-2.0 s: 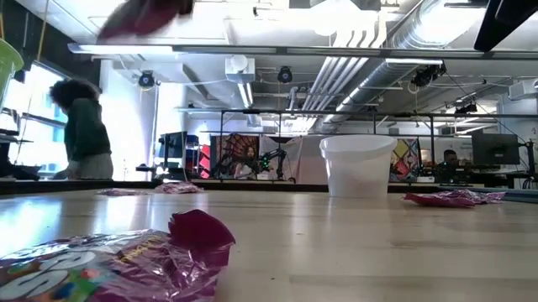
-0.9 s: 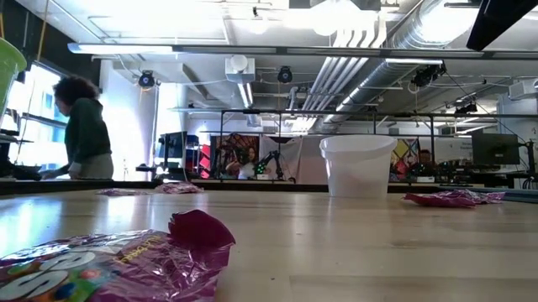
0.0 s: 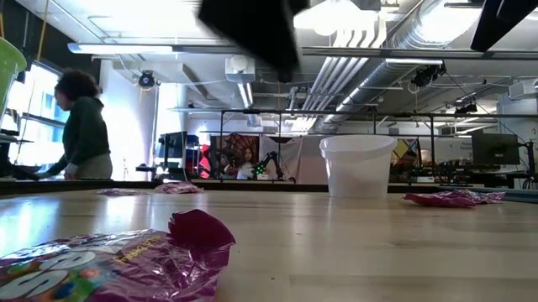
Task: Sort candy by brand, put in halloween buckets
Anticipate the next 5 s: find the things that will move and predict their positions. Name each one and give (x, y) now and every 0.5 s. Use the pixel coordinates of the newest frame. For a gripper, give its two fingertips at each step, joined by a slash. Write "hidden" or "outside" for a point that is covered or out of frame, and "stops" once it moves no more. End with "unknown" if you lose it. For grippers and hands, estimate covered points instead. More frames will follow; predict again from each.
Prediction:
purple Skittles packet: (118, 263) (117, 263) (115, 263) (164, 212) hidden hidden hidden hidden hidden hidden hidden
robot's left gripper: (291, 63)/outside (275, 216)/(220, 207) (235, 248)/(176, 253) (206, 228)/(203, 228) outside outside outside outside outside outside outside
robot's right gripper: (502, 20)/(477, 49) (498, 17)/(474, 47) (491, 18)/(470, 47) (488, 19)/(468, 47) (477, 21)/(461, 47) (430, 28)/(428, 47) (411, 38)/(414, 53) (408, 43)/(412, 59) (404, 45)/(410, 60) (409, 48)/(414, 64) (395, 32)/(404, 52)

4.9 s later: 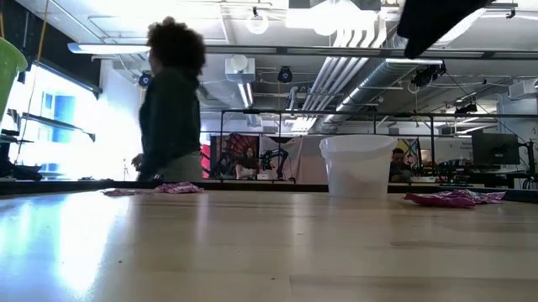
purple Skittles packet: (439, 200) (439, 200) (439, 200) (433, 197) (420, 190) (388, 165) (310, 82) (232, 20) (118, 26) (3, 32) (6, 21)
robot's left gripper: outside outside outside outside (230, 24)/(234, 5) (237, 21)/(244, 2) (241, 1)/outside outside outside stops
robot's right gripper: (400, 37)/(407, 57) (446, 29)/(456, 47) (457, 116)/(493, 128) (413, 176)/(447, 183) (415, 207)/(446, 211) (381, 166)/(383, 167) (306, 74)/(306, 76) outside outside outside outside

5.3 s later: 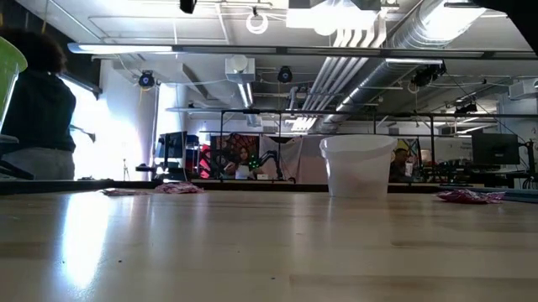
robot's left gripper: outside outside outside outside (206, 99)/(209, 96) (159, 131)/(174, 126) (142, 165)/(160, 168) (126, 179)/(143, 184) (116, 191)/(135, 194) (122, 192)/(128, 193) (139, 187)/(139, 187)
robot's right gripper: outside outside outside/(153, 20) (302, 84)/(297, 90) (352, 110)/(351, 117) (341, 137)/(341, 150) (340, 138)/(340, 151) (342, 141)/(342, 153) stops

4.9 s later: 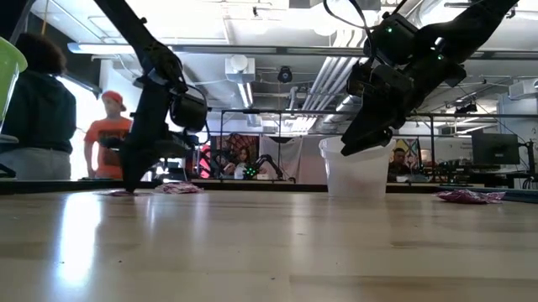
purple Skittles packet: (121, 193) (145, 193) (145, 193) (144, 193) (142, 190) (138, 178) (154, 123) hidden hidden hidden hidden
robot's left gripper: (129, 192)/(129, 192) (156, 151)/(156, 151) (158, 175)/(170, 174) (153, 185)/(171, 187) (149, 198)/(164, 201) (154, 187)/(154, 187) (171, 123)/(171, 123) outside outside outside (190, 94)/(200, 86)
robot's right gripper: (343, 143)/(343, 155) (342, 143)/(343, 154) (340, 141)/(341, 152) (341, 141)/(341, 153) (340, 143)/(341, 153) (345, 148)/(346, 158) (346, 149)/(346, 158) (345, 148)/(349, 161) (332, 95)/(337, 124) (322, 27)/(325, 59) (344, 88)/(350, 106)

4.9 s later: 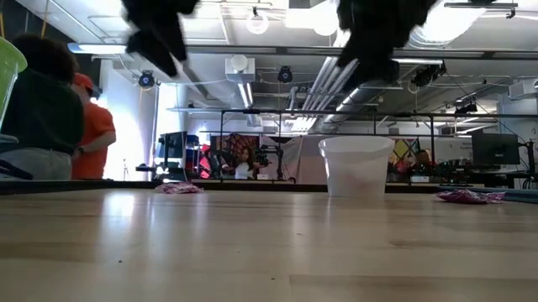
purple Skittles packet: (180, 187) (180, 187) (180, 187) (182, 184) (187, 177) (184, 156) (148, 81) (113, 6) hidden hidden hidden
green Halloween bucket: (7, 74) (8, 78) (10, 89) (13, 102) stops
robot's left gripper: (176, 76)/(185, 63) (183, 152)/(195, 151) (182, 179)/(195, 182) (182, 182)/(195, 185) (178, 191)/(182, 192) (196, 155)/(196, 155) (210, 95)/(210, 95) (140, 12)/(140, 12) outside outside outside
robot's right gripper: (338, 69)/(344, 90) (330, 115)/(336, 132) (327, 130)/(337, 147) (323, 127)/(334, 144) (323, 127)/(334, 144) (323, 127)/(335, 144) (325, 124)/(333, 142) (309, 62)/(312, 94) (308, 12)/(312, 55) outside (418, 106)/(442, 118)

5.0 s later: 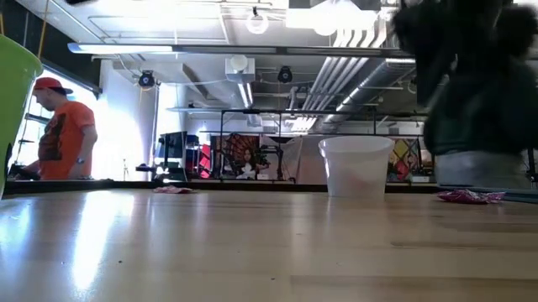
purple Skittles packet: (467, 196) (467, 196) (460, 196) (447, 165) (278, 31) (123, 5) hidden hidden hidden hidden hidden
robot's left gripper: outside (239, 21)/outside (237, 44)/(250, 27) (231, 37)/(242, 19) (190, 1)/outside (179, 4)/outside outside (176, 6)/outside (177, 9)/outside (182, 94)/(191, 86) (164, 183)/(177, 185)
robot's right gripper: (418, 106)/(442, 118) (438, 185)/(461, 184) (442, 202)/(456, 198) (429, 159)/(429, 159) (289, 14)/(289, 15) outside outside outside (205, 13)/(224, 56) (315, 74)/(329, 109) (345, 54)/(346, 89)

